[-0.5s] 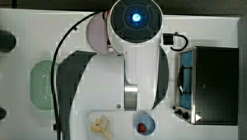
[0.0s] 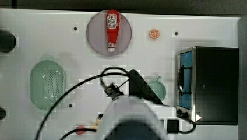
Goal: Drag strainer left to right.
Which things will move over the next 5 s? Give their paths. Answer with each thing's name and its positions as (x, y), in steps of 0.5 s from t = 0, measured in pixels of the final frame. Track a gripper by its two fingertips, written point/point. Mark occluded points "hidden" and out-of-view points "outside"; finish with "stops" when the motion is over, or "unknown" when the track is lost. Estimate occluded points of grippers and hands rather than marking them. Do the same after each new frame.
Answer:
green oval strainer: (48, 85) (48, 85) (48, 85) (48, 85) (48, 85) (48, 85) (54, 85) (60, 84) (74, 82) (95, 80) (109, 83)
gripper: (133, 115)/(115, 92) (86, 88)/(65, 67) (51, 97)/(40, 78) (45, 95)/(41, 76) (53, 97)/(52, 80) (62, 94)/(63, 79) (64, 93)/(64, 78) (68, 91)/(68, 76) (87, 88)/(89, 73) (106, 86)/(108, 71) (118, 91)/(119, 76)

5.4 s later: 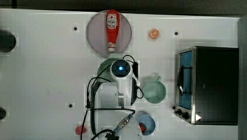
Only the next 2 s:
gripper: (124, 88)/(125, 73) (127, 84)/(125, 68) (119, 81)/(110, 65) (135, 55)/(118, 39) (156, 62)/(134, 42)

